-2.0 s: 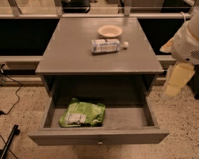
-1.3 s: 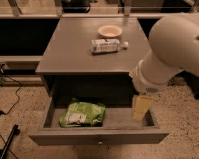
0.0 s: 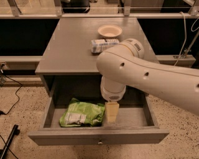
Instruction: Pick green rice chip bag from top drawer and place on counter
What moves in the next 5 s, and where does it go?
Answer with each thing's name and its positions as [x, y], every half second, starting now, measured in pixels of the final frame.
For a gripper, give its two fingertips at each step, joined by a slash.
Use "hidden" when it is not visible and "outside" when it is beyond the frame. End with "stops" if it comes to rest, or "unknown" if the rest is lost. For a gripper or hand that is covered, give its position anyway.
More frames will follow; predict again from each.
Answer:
green rice chip bag: [83, 114] [83, 114] [83, 114] [83, 114] [83, 114] [83, 114] [83, 114] [83, 111] [86, 105] [89, 99] [86, 85]
robot gripper with yellow fingers: [111, 125]/[109, 83] [103, 122]/[102, 84] [98, 122]/[97, 87] [93, 123]/[93, 91] [90, 125]/[91, 95] [89, 127]/[90, 99] [86, 125]/[87, 104] [84, 119]/[84, 105] [88, 113]/[87, 96] [93, 107]/[91, 89] [90, 93]/[87, 75]

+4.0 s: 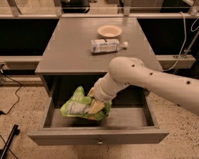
green rice chip bag: [86, 105] [89, 99] [86, 85] [79, 67] [77, 61] [74, 60] [71, 59] [66, 58] [59, 54] [57, 52] [57, 52]
robot gripper with yellow fingers: [88, 113]/[87, 96] [93, 107]/[91, 89] [90, 93]/[87, 75] [84, 75]/[79, 57] [83, 69]/[77, 51] [76, 66]/[73, 50] [70, 65]/[69, 51] [64, 64]/[64, 51] [59, 59]/[59, 47] [56, 57]/[56, 45] [57, 57]/[57, 45]

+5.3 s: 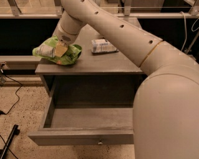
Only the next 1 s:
green rice chip bag: [58, 51] [58, 53] [59, 55]
robot gripper with yellow fingers: [57, 57]/[57, 45] [57, 59]/[56, 38] [63, 62]/[63, 31]

